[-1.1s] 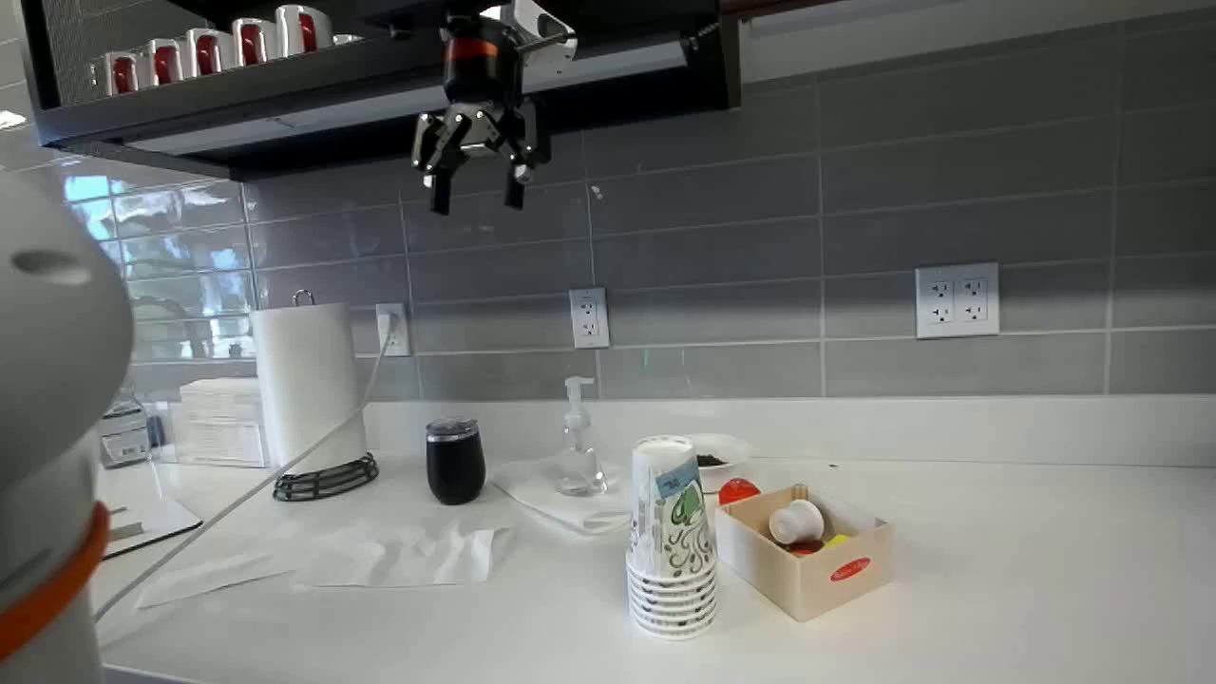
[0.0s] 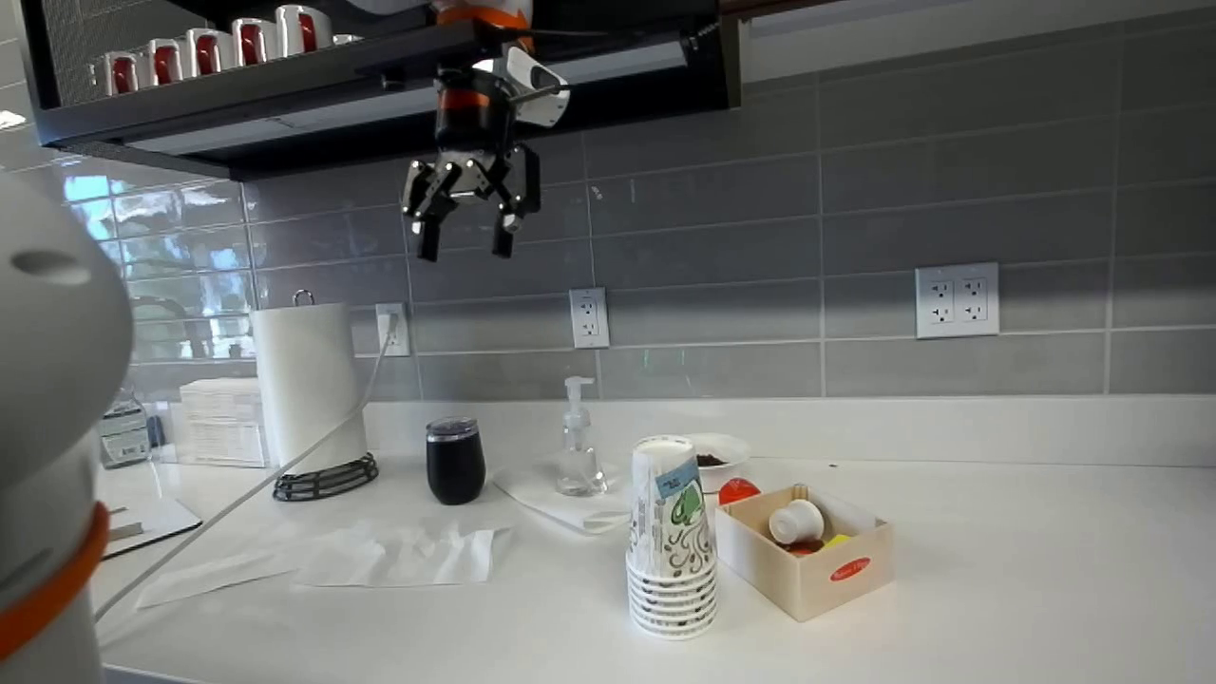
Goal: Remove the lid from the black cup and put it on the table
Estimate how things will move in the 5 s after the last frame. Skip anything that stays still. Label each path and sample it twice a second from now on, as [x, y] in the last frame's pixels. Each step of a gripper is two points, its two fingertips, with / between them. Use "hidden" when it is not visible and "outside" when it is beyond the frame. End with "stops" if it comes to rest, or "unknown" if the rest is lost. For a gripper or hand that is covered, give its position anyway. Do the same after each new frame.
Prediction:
gripper: [504, 256]/[434, 261] [462, 337]/[395, 339] [468, 402]/[412, 398] [469, 414]/[418, 408] [460, 401]/[413, 399] [450, 419]/[406, 416] [459, 425]/[415, 422] [469, 428]/[426, 426] [472, 430]/[430, 427] stops

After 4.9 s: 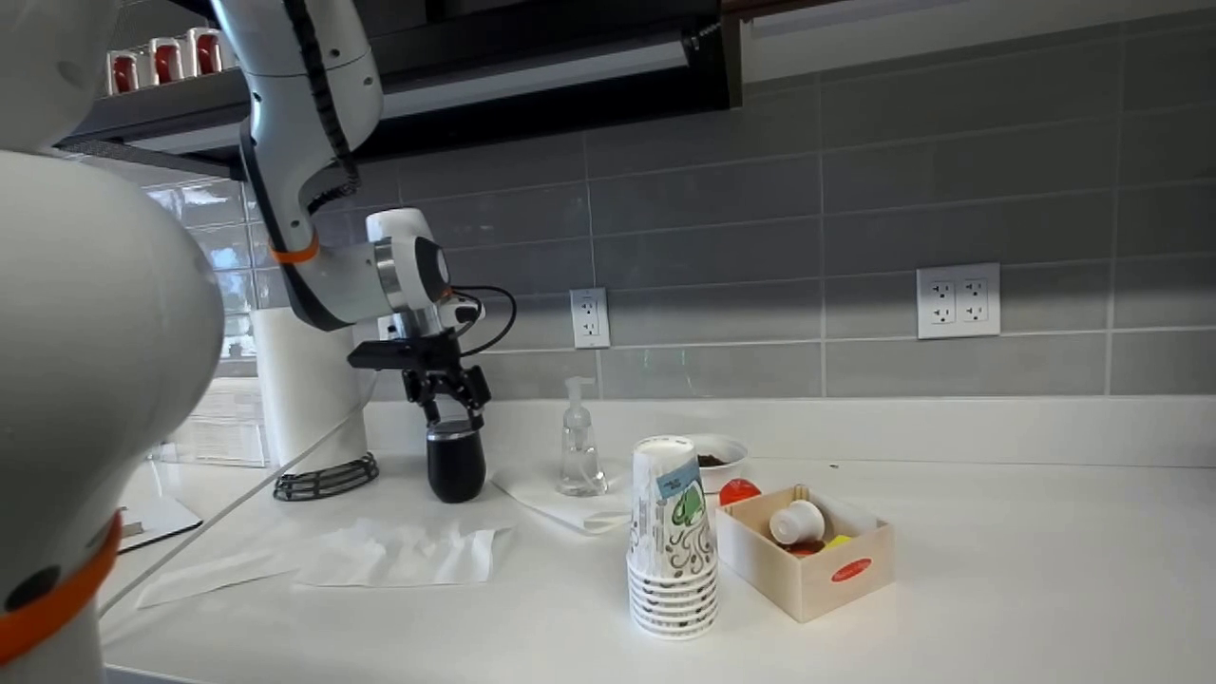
clear plastic lid: [450, 426] [449, 426] [448, 426] [445, 424] [440, 415] [440, 410] [456, 429] [474, 448] [481, 476] [485, 500] [489, 504]
gripper: [477, 429]/[435, 426] [478, 427]/[438, 425] [477, 428]/[439, 425] [471, 427]/[433, 425] [464, 418]/[426, 417] [466, 414]/[430, 413] [484, 431]/[451, 426] [503, 451]/[473, 439] [510, 482]/[480, 466] [513, 504]/[483, 488] [517, 490]/[486, 473]

